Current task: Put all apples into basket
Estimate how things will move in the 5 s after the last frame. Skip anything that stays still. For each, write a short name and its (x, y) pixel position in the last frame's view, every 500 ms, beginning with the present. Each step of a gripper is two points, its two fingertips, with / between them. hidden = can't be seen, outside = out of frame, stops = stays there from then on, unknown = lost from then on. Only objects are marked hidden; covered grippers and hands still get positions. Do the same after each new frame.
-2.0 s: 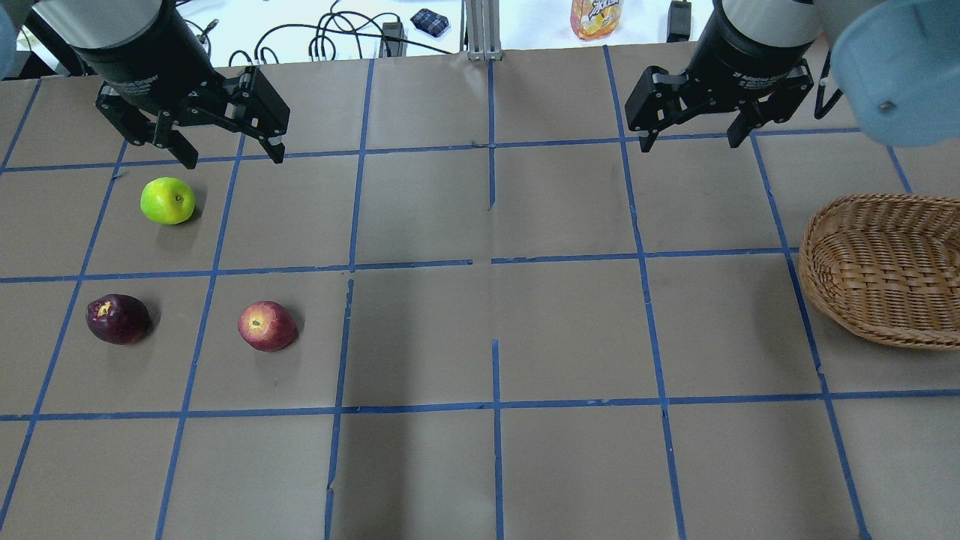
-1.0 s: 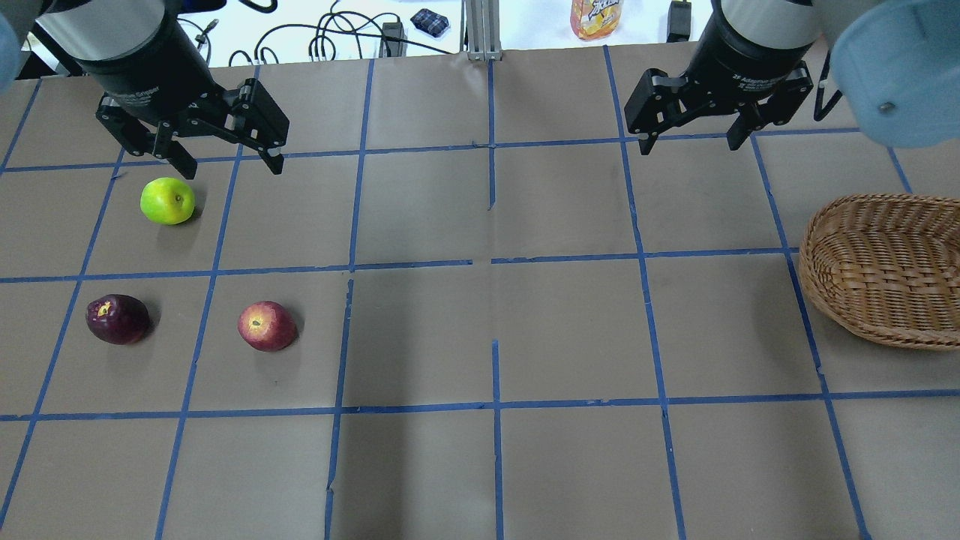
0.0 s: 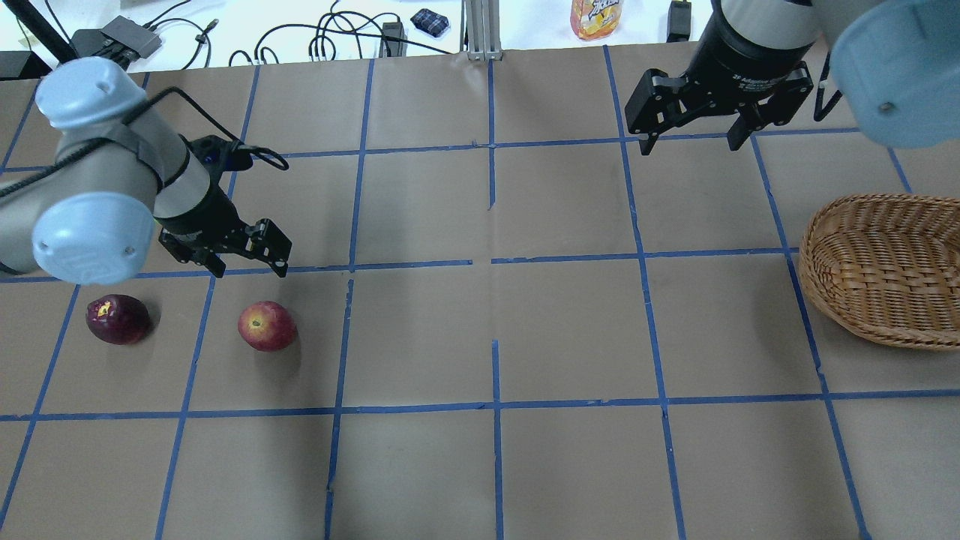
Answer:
red apple: (267, 326) (267, 326) (267, 326) (268, 328) (307, 302) (434, 256) (486, 250) stops
robot's left gripper: (228, 272)/(285, 271) (244, 298)/(297, 300) (244, 315)/(295, 316) (251, 323)/(300, 323) (280, 303)/(322, 300) (411, 256)/(455, 249) (473, 248)/(516, 243) (472, 249)/(517, 245) (426, 217)/(480, 210) (256, 211)/(317, 214) (125, 248)/(181, 253)
robot's right gripper: (646, 148)/(726, 145) (646, 148)/(726, 144) (646, 149)/(726, 145) (646, 148)/(726, 145) (645, 148)/(726, 145) (645, 148)/(726, 144) (645, 149)/(726, 145) (645, 149)/(726, 146) (635, 155)/(712, 153) (541, 179)/(603, 179) (476, 218)/(530, 222)

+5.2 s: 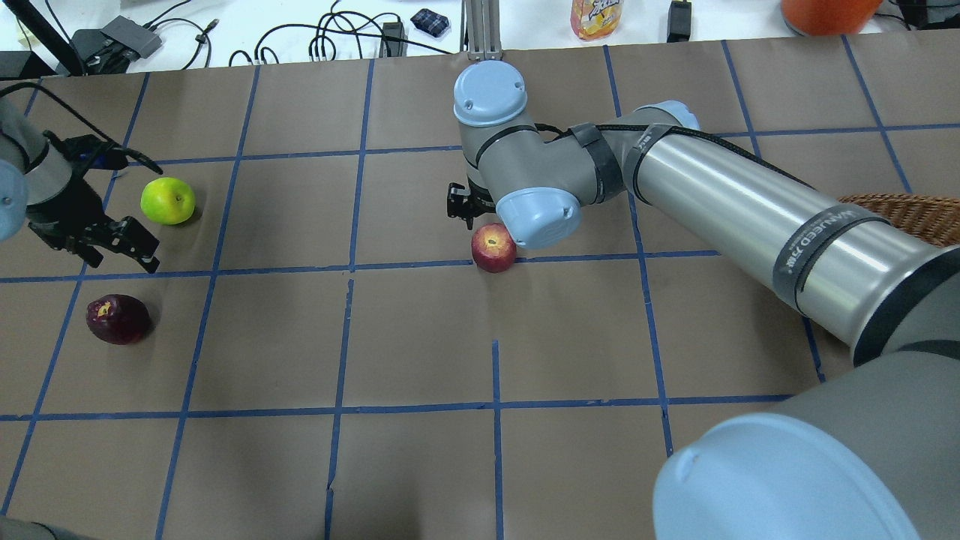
red apple: (494, 247) (494, 247) (499, 246) (619, 221) (739, 196) (869, 198) (933, 225) (952, 245) (946, 249) stops
dark purple apple: (118, 318) (118, 318) (120, 317) (155, 290) (190, 263) (308, 232) (422, 222) (481, 225) (486, 232) stops
robot's left gripper: (103, 263)/(155, 268) (86, 303)/(134, 308) (101, 310)/(148, 315) (116, 312)/(154, 316) (134, 281)/(174, 284) (294, 226)/(338, 221) (426, 213)/(471, 202) (463, 228)/(504, 217) (461, 233)/(509, 219) (407, 200)/(458, 186) (237, 174)/(287, 169)
robot's right gripper: (474, 225)/(526, 230) (473, 240)/(523, 244) (475, 241)/(516, 243) (517, 202)/(560, 205) (676, 176)/(726, 173) (838, 197)/(889, 190) (923, 230)/outside (943, 248)/outside (946, 242)/outside (848, 211)/(901, 195) (691, 175)/(748, 166)

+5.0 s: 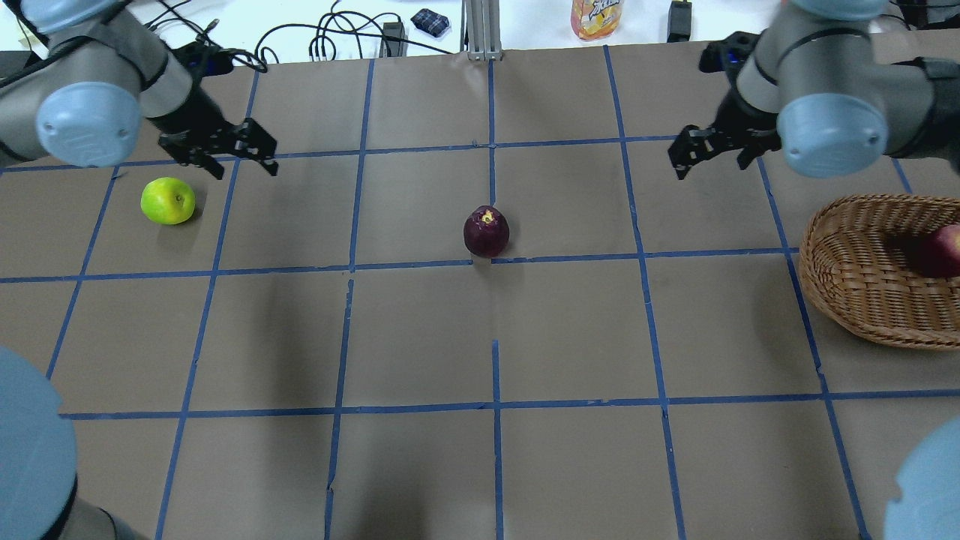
dark purple apple: (486, 233) (486, 233) (486, 233) (486, 233) (486, 233) (488, 229) (513, 213) (645, 176) (743, 170) (800, 199) (857, 229)
green apple: (168, 201) (168, 201) (168, 201) (168, 201) (168, 200) (167, 185) (194, 168) (312, 172) (394, 182) (433, 201) (473, 220)
robot's left gripper: (227, 175)/(277, 171) (133, 197)/(175, 197) (128, 196)/(168, 199) (137, 201)/(175, 203) (156, 210)/(192, 207) (152, 190)/(182, 188) (175, 173)/(207, 169) (272, 174)/(309, 164) (434, 204)/(473, 191) (470, 225)/(511, 218) (474, 239)/(514, 233)
robot's right gripper: (682, 174)/(739, 166) (545, 175)/(602, 178) (480, 205)/(535, 213) (468, 216)/(521, 224) (463, 225)/(513, 233) (464, 234)/(509, 240) (482, 210)/(526, 217) (597, 161)/(645, 164) (776, 178)/(826, 172) (875, 227)/(921, 218) (872, 247)/(925, 236)

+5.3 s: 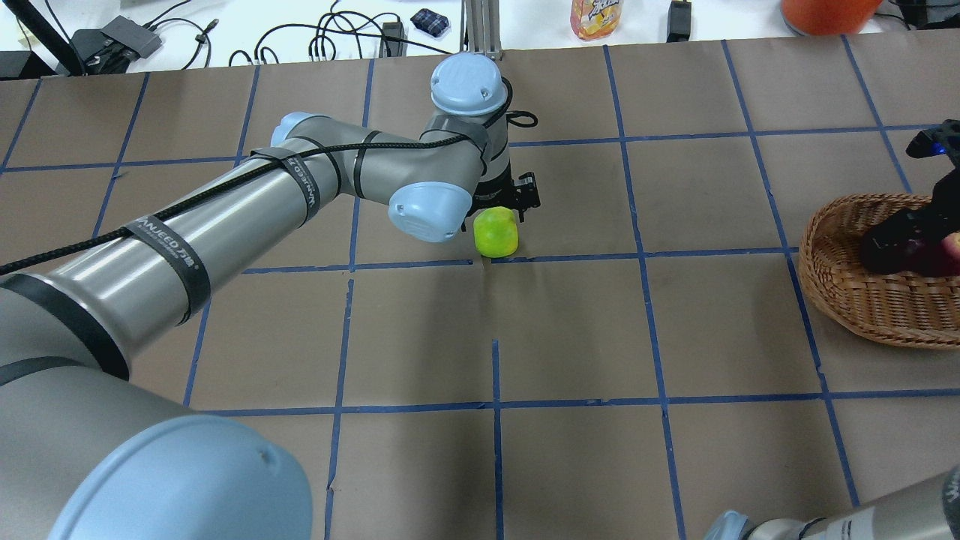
green apple: (497, 231) (497, 231) (497, 231) (497, 231) (497, 231) (504, 224) (593, 196) (739, 195) (833, 220) (842, 241) (843, 249)
robot's left gripper: (468, 227)/(516, 218) (423, 189)/(480, 178) (321, 176)/(389, 172) (176, 179)/(256, 174) (189, 181)/(270, 174) (210, 180)/(290, 174) stops
robot's right gripper: (873, 250)/(926, 240) (804, 227)/(861, 216) (629, 194)/(688, 189) (495, 209)/(550, 202) (473, 229)/(524, 221) (478, 235)/(522, 227) (554, 188)/(597, 183) (713, 193)/(759, 191) (824, 231)/(868, 224) (840, 238)/(891, 228) (857, 232)/(918, 221)

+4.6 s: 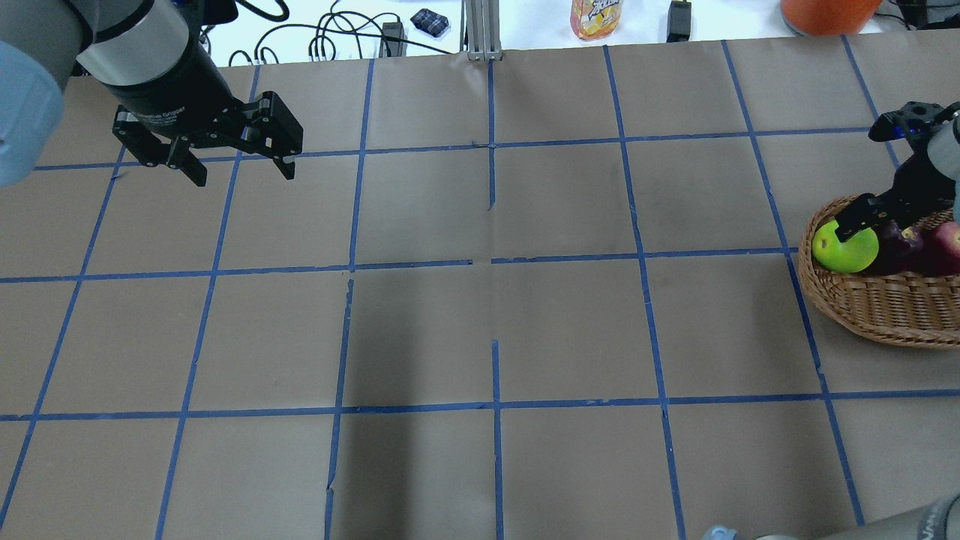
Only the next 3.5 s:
robot's right gripper: (841, 237)/(897, 226) (862, 229)/(926, 219) (807, 203)/(887, 198) (709, 175)/(794, 176) (660, 139)/(744, 141) stops

